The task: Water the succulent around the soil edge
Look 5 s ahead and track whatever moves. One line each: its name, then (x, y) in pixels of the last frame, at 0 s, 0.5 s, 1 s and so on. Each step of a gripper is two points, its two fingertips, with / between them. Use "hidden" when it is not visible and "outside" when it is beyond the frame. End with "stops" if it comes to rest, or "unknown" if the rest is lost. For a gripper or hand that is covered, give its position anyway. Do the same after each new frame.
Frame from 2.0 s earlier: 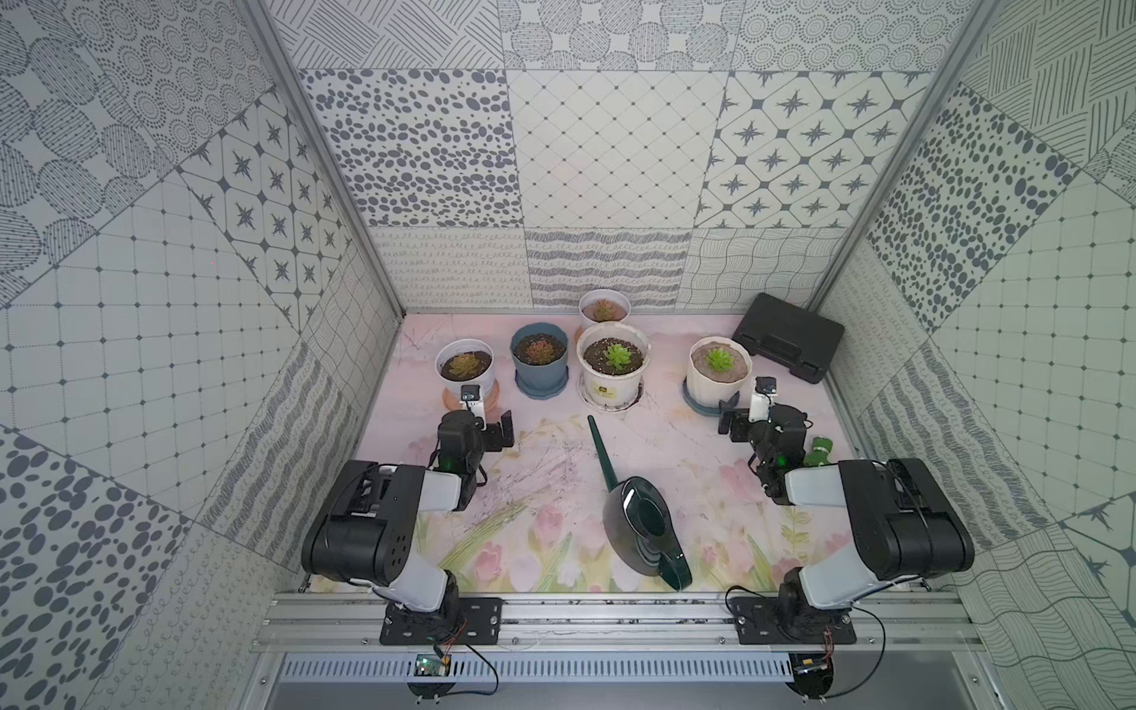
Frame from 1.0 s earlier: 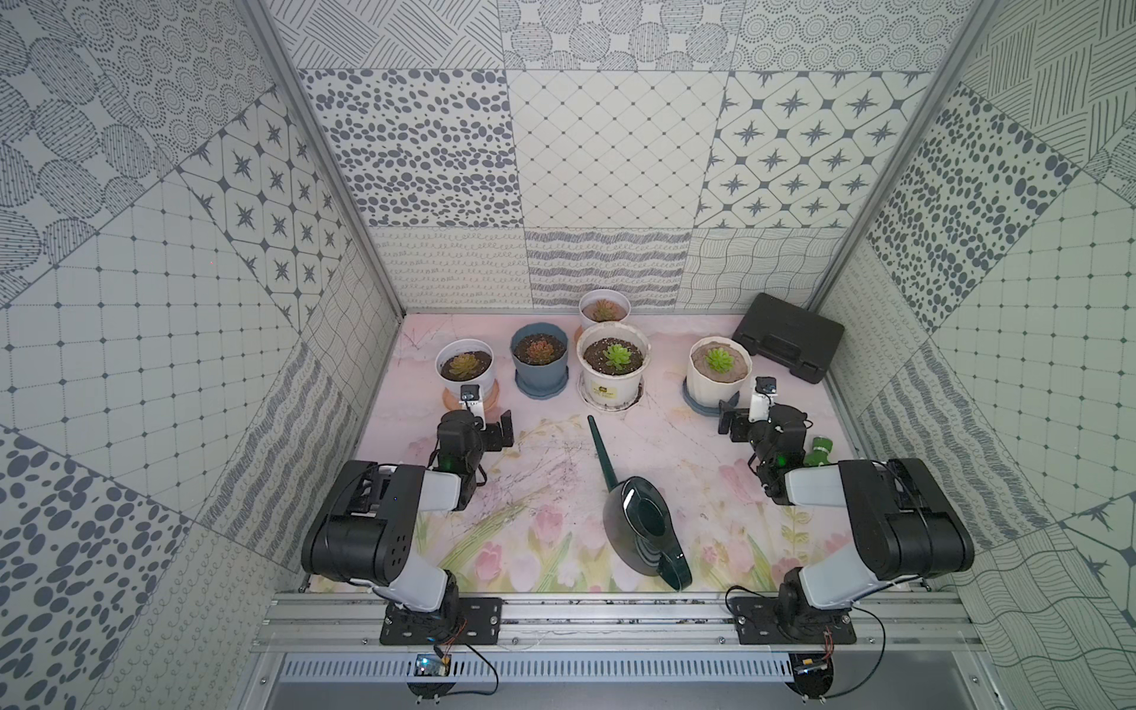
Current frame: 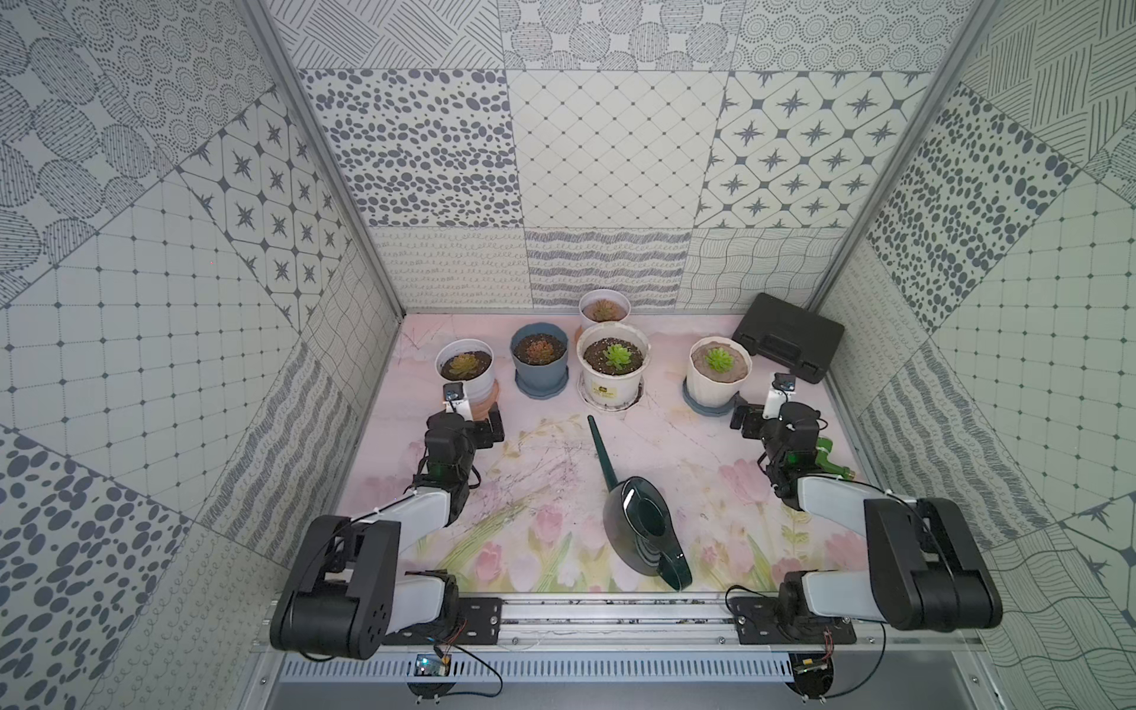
large cream pot with green succulent: (612, 366) (612, 366) (612, 366) (612, 366) (612, 366) (612, 366) (612, 366) (612, 369) (619, 389) (607, 415) (607, 415)
robot's left gripper: (452, 409)/(496, 406) (409, 441)/(448, 412) (414, 447)/(444, 413) (428, 410)/(464, 381) (442, 423)/(482, 404) (447, 431)/(488, 416) (451, 433)/(492, 417) stops
robot's right gripper: (739, 397)/(783, 402) (769, 412)/(814, 432) (690, 407)/(736, 407) (657, 392)/(692, 389) (654, 362)/(678, 364) (644, 352)/(662, 353) (642, 347)/(658, 348) (647, 352)/(653, 352) (652, 370)/(659, 370) (635, 395)/(644, 393) (647, 338)/(665, 338)

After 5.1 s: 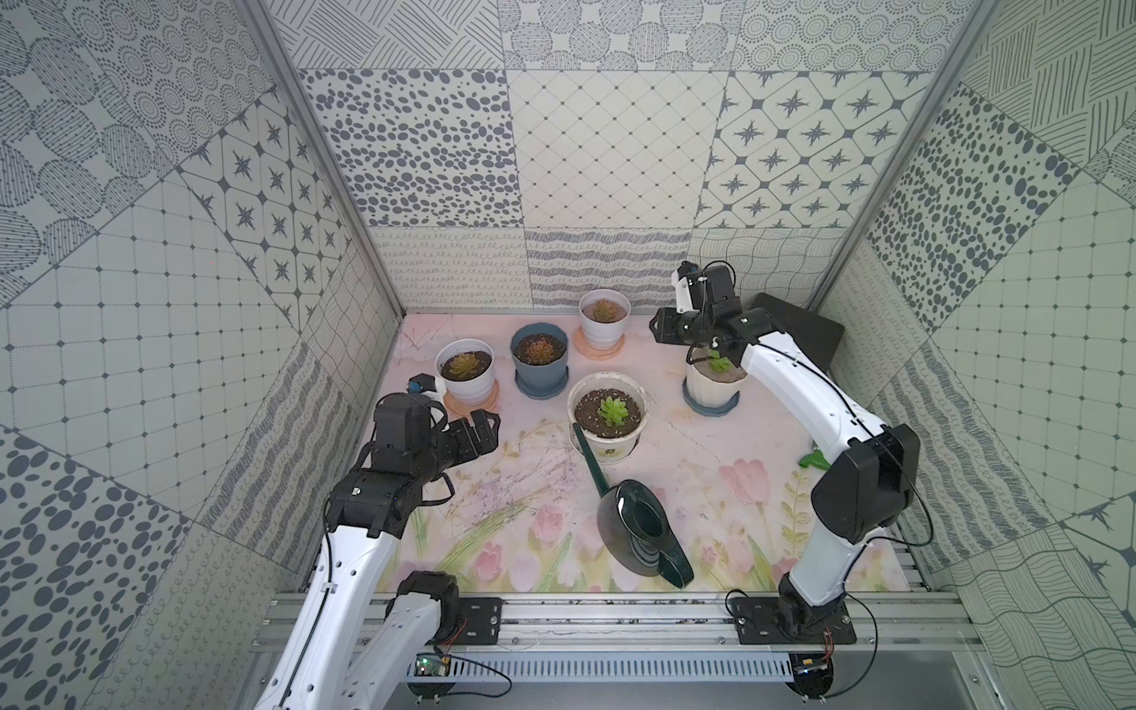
small white pot with light soil: (603, 319) (603, 319) (603, 319) (603, 321) (600, 325) (605, 319) (603, 319) (606, 334) (608, 356) stops
robot's right gripper: (651, 323)/(669, 325) (630, 306)/(645, 311) (625, 302)/(637, 307) (622, 314)/(631, 318) (628, 322)/(630, 323) (636, 311)/(639, 311) (632, 317)/(634, 318) (631, 329)/(633, 330) (635, 348)/(637, 348) (629, 344)/(632, 344) (621, 344)/(639, 342)

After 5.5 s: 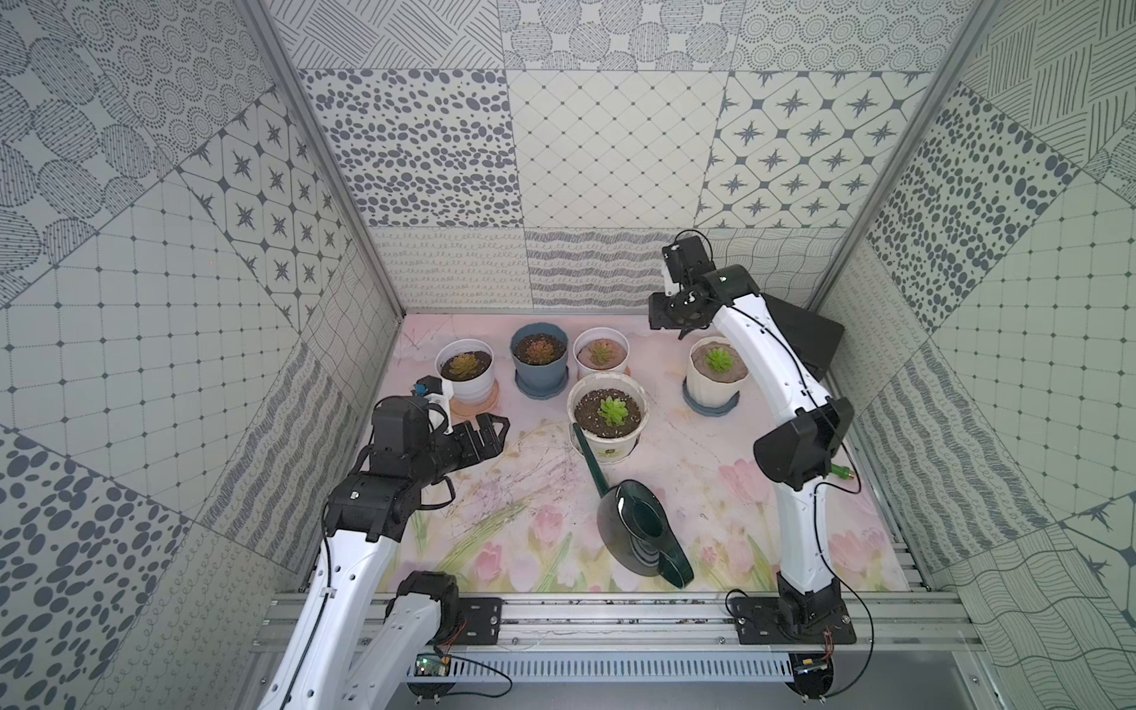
cream succulent pot with blue saucer: (717, 373) (717, 373) (714, 370) (706, 362) (702, 357) (711, 359) (691, 365) (676, 359) stops
robot's left gripper: (466, 437)/(507, 422) (468, 437)/(508, 423) (469, 438)/(509, 423) (469, 438)/(509, 423) (469, 438)/(509, 423) (469, 438)/(509, 423) (469, 438)/(509, 423) (468, 438)/(508, 423) (437, 426)/(473, 403) (415, 385)/(439, 371) (415, 363)/(437, 354)
robot's right gripper: (654, 317)/(678, 317) (774, 382)/(791, 394) (757, 365)/(768, 375) (738, 369)/(741, 371) (737, 361)/(739, 362) (746, 353)/(749, 354) (721, 356)/(724, 356) (702, 347)/(708, 348) (712, 335)/(736, 338) (682, 410)/(704, 406) (673, 409)/(693, 405)

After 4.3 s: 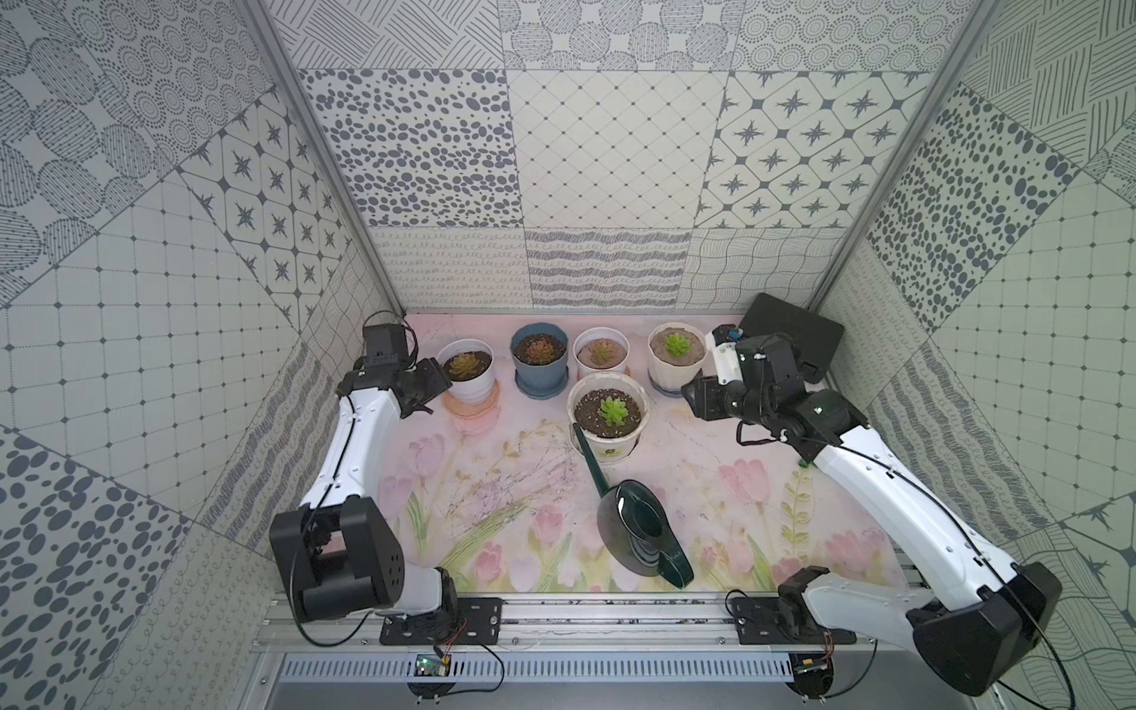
large cream pot with green succulent: (607, 415) (607, 415) (607, 415) (607, 415) (607, 415) (607, 415) (607, 415) (620, 418) (638, 417) stops
white pot with yellowish succulent: (467, 373) (467, 373) (467, 373) (467, 373) (477, 385) (498, 404) (524, 415) (550, 425) (570, 428) (564, 423) (559, 419)
robot's left gripper: (418, 398)/(445, 379) (416, 368)/(437, 358) (423, 366)/(441, 359) (436, 373)/(438, 373) (451, 380)/(454, 380) (472, 400)/(475, 400) (496, 408)/(499, 407) (525, 418)/(527, 418) (547, 419)/(549, 419) (536, 415)/(539, 415) (530, 411)/(532, 411)
robot's right gripper: (685, 389)/(708, 387) (676, 409)/(697, 405) (671, 409)/(692, 405) (669, 411)/(690, 406) (669, 414)/(689, 409) (670, 413)/(690, 408) (671, 412)/(691, 407) (673, 411)/(693, 407) (674, 411)/(694, 406) (674, 411)/(694, 406) (668, 420)/(691, 413)

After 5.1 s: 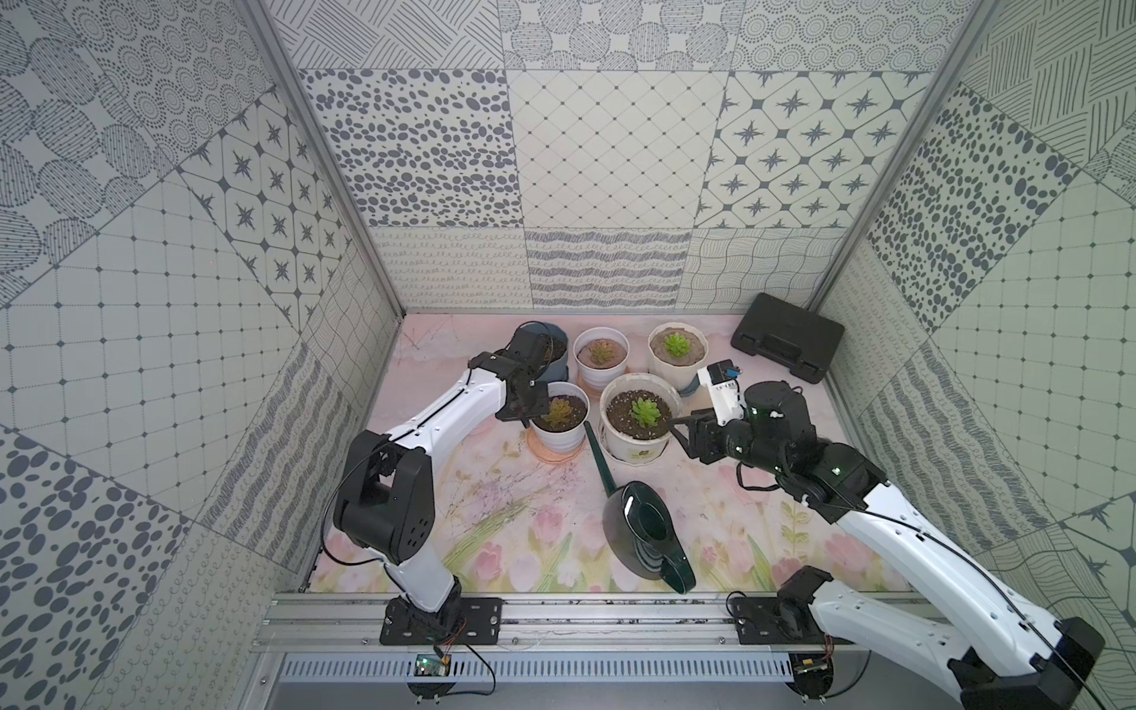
dark green watering can: (641, 525) (641, 525) (641, 525) (641, 525) (639, 527) (635, 529) (637, 529) (648, 522) (654, 505) (658, 485) (649, 484)
robot's left gripper: (530, 411)/(532, 410) (529, 406)/(540, 404) (523, 402)/(543, 400) (538, 447)/(559, 449) (538, 457)/(558, 459) (542, 457)/(562, 459) (543, 457)/(563, 459) (541, 440)/(562, 443) (526, 431)/(548, 436) (533, 442)/(555, 449) (539, 434)/(565, 442)
robot's right gripper: (669, 424)/(692, 415) (668, 489)/(693, 473) (669, 555)/(694, 531) (656, 579)/(679, 555) (649, 584)/(667, 566) (645, 598)/(655, 579) (635, 594)/(640, 584) (632, 588)/(635, 581) (639, 574)/(641, 569) (632, 555)/(634, 550) (599, 574)/(600, 568)

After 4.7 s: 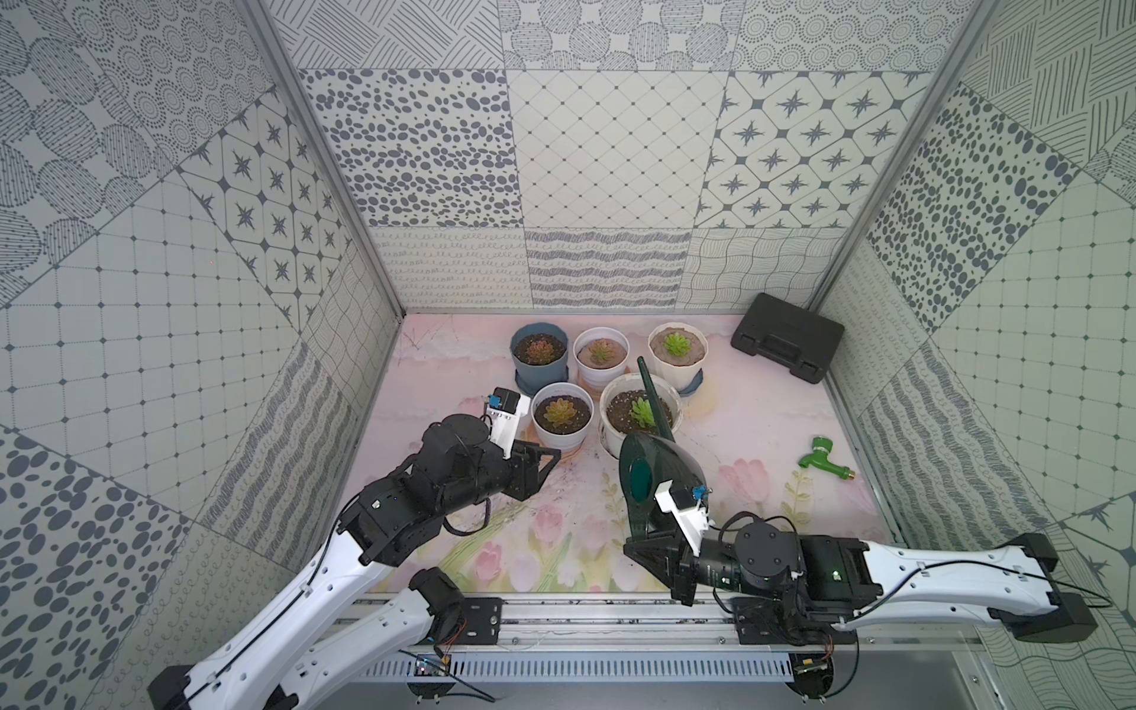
dark green watering can: (660, 477) (641, 488) (622, 499) (607, 507) (602, 492) (583, 469) (530, 433) (536, 421) (544, 422) (579, 414) (654, 378)
robot's left gripper: (539, 447)/(559, 454) (544, 428)/(573, 436) (561, 418)/(590, 422) (575, 421)/(592, 423) (568, 409)/(575, 409) (514, 401)/(523, 398) (440, 391)/(450, 385) (443, 395)/(451, 386) (456, 409)/(463, 400) (469, 417)/(476, 408) (450, 390)/(492, 360)
robot's right gripper: (625, 548)/(627, 543) (600, 575)/(601, 570) (613, 586)/(612, 581) (614, 591)/(613, 586) (626, 557)/(628, 535) (644, 505)/(666, 467) (605, 467)/(640, 436) (600, 434)/(629, 420) (607, 407)/(625, 402) (624, 393)/(630, 392) (706, 335)/(712, 334)

